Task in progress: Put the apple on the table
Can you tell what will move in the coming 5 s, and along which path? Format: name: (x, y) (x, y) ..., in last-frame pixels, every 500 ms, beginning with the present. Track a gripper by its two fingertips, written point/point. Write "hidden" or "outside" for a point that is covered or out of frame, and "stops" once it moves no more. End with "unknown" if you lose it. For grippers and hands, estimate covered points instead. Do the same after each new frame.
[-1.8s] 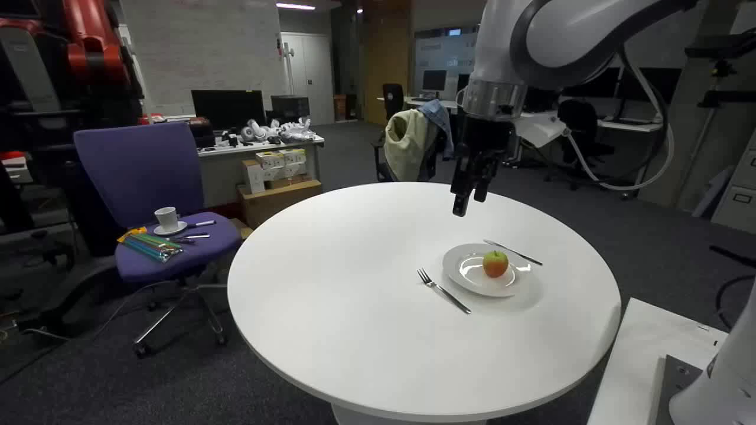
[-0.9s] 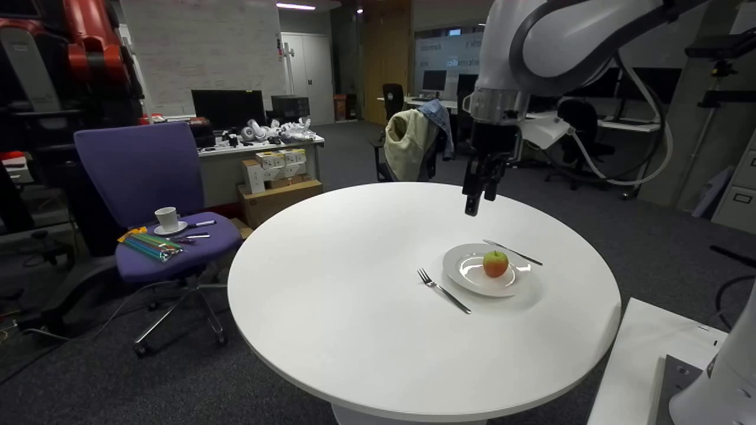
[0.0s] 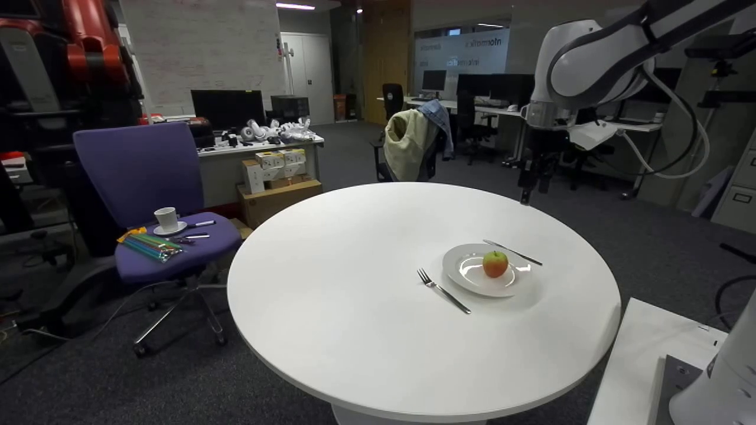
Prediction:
gripper: (542, 195)/(525, 206) (542, 196)/(525, 207) (550, 210)/(531, 221) (550, 224)/(529, 235) (534, 232)/(513, 242) (512, 236)/(492, 244) (513, 249)/(493, 258) (523, 249)/(506, 261) (519, 246)/(504, 260) (511, 246)/(496, 260) (503, 248)/(486, 261)

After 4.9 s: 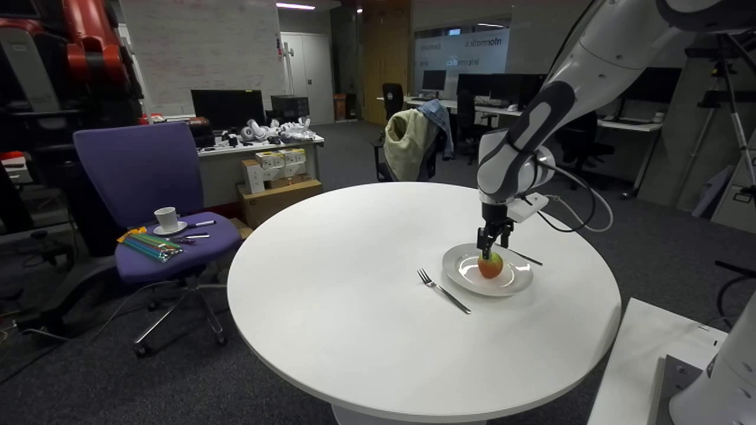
red-green apple: (490, 264) (491, 265) (493, 265) (494, 266) (494, 266) (493, 266) (490, 263) (480, 260) (459, 266) (443, 276) (438, 293)
gripper: (505, 248)/(488, 261) (495, 253)/(477, 264) (495, 255)/(477, 266) (498, 256)/(479, 266) (498, 257)/(479, 268) (500, 264)/(482, 274) (498, 267)/(484, 276) (486, 257)/(472, 265) (459, 261)/(445, 270) (445, 277)/(433, 289) (439, 293)/(429, 309)

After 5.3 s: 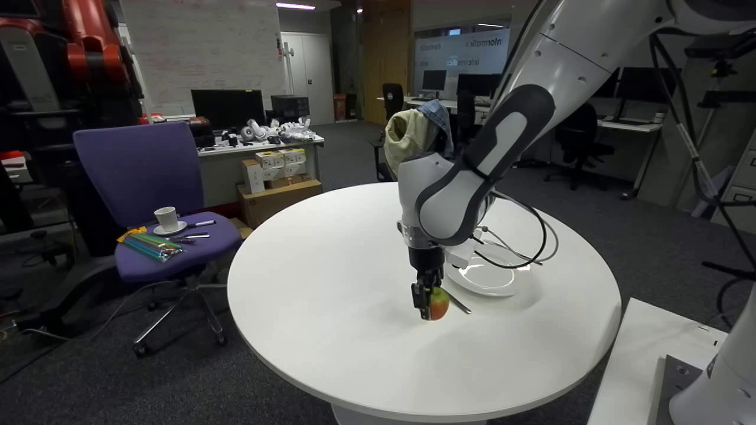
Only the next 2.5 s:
red-green apple: (435, 303) (441, 309) (447, 314) stops
gripper: (436, 301)/(427, 319) (446, 312)/(438, 330) (452, 316)/(443, 334) (453, 313)/(443, 333) (446, 295)/(433, 316) (432, 246)/(416, 261)

